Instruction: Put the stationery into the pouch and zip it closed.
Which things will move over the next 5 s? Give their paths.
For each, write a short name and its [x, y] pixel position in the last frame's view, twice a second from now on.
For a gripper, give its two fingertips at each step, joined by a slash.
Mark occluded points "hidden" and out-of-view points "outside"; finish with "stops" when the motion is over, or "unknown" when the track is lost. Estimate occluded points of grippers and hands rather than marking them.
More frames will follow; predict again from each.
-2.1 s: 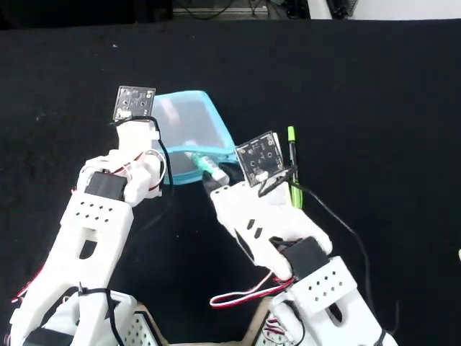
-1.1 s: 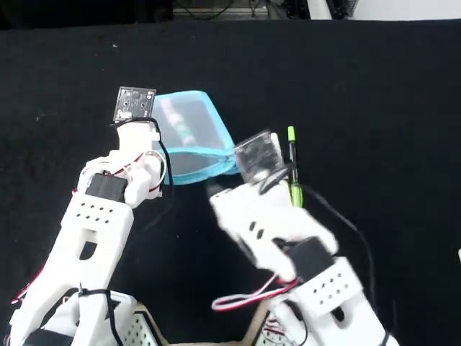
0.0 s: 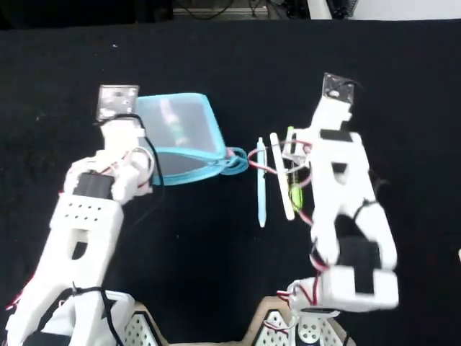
blue mesh zipper pouch: [178, 138] [166, 138] stops
green and white glue stick: [176, 131] [167, 132] stops
green and black marker: [294, 169] [294, 169] [294, 169] [293, 169] [288, 173] [290, 187] [294, 196] [295, 195] [321, 198] [349, 201] [345, 214]
white pen: [282, 176] [280, 177] [278, 177] [277, 177] [274, 177] stops
left gripper: [137, 146]/[142, 146] [121, 148]/[126, 147] stops
right gripper: [295, 147]/[314, 148] [284, 161]/[306, 161] [282, 162]/[304, 161] [282, 154]/[302, 153] [284, 157]/[293, 156] [288, 161]/[297, 161] [290, 166]/[299, 166] [292, 160]/[302, 161] [316, 161]/[327, 162] [343, 161]/[353, 164] [333, 175]/[344, 179]

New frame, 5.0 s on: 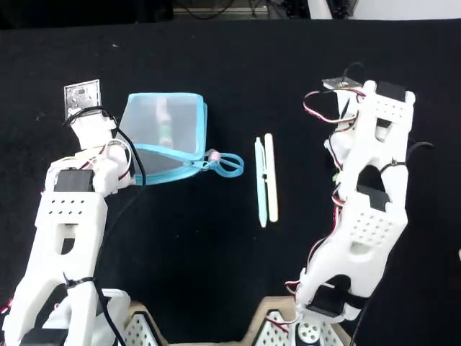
green and black marker: [344, 215] [344, 216] [339, 216] [330, 214] [321, 211] [318, 210] [318, 208] [322, 200] [328, 190] [334, 180] [295, 168]
right gripper: [332, 176]/[343, 180] [331, 180]/[346, 184] [329, 182]/[343, 185] [323, 181]/[335, 183] [317, 180]/[327, 182] [314, 179]/[324, 180] [315, 177]/[324, 178] [321, 165]/[330, 167] [328, 151]/[338, 153] [335, 137]/[346, 139] [283, 127]/[296, 125]

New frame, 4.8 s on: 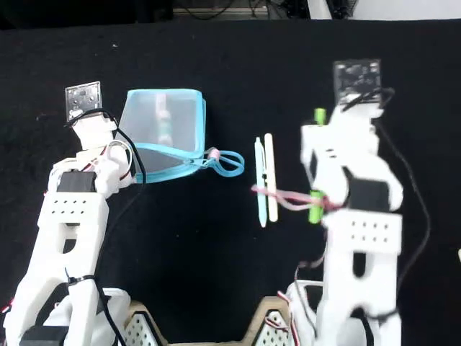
green and black marker: [318, 166] [261, 172] [284, 172] [304, 189] [310, 195] [308, 193] [308, 192] [312, 164] [314, 155] [308, 161] [305, 179]
right gripper: [314, 125]/[326, 125] [237, 129]/[252, 123] [268, 125]/[283, 120] [296, 151]/[307, 150] [304, 159]/[314, 159] [302, 161]/[313, 161] [302, 164]/[313, 165] [307, 128]/[317, 128] [313, 119]/[323, 120] [308, 126]/[318, 127] [304, 143]/[316, 144]

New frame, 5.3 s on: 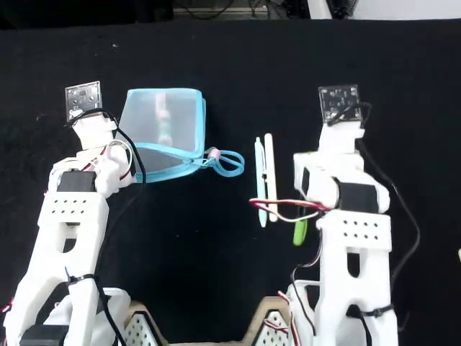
green and black marker: [305, 202] [305, 204] [305, 207] [304, 206] [304, 204] [303, 202] [306, 196] [309, 189] [307, 181] [263, 170] [216, 172]
right gripper: [303, 162]/[316, 162] [301, 166]/[313, 166] [298, 169]/[310, 169] [296, 172]/[308, 171] [294, 173]/[306, 171] [293, 174]/[304, 172] [296, 169]/[307, 168] [300, 163]/[311, 162] [300, 152]/[310, 152] [254, 133]/[267, 130] [208, 140]/[221, 135]

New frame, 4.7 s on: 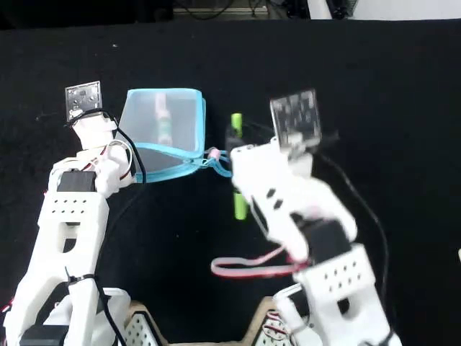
green and black marker: [238, 167] [200, 175] [195, 174] [203, 173] [265, 175] [301, 176] [299, 176] [298, 177] [297, 178] [296, 180] [295, 182]
right gripper: [229, 127]/[243, 123] [194, 149]/[206, 143] [191, 152]/[204, 146] [202, 154]/[216, 147] [267, 148]/[281, 144] [304, 147]/[321, 146] [301, 152]/[319, 153] [298, 155]/[316, 156] [296, 157]/[313, 159] [293, 162]/[308, 164] [291, 170]/[304, 171]

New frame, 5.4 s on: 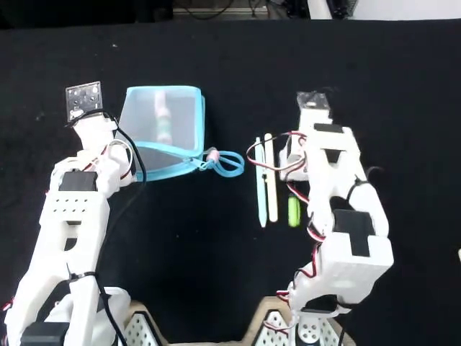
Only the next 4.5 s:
green and black marker: [294, 185] [288, 203] [287, 216] [288, 217] [306, 214] [315, 210] [317, 211] [318, 211] [318, 209] [316, 207]

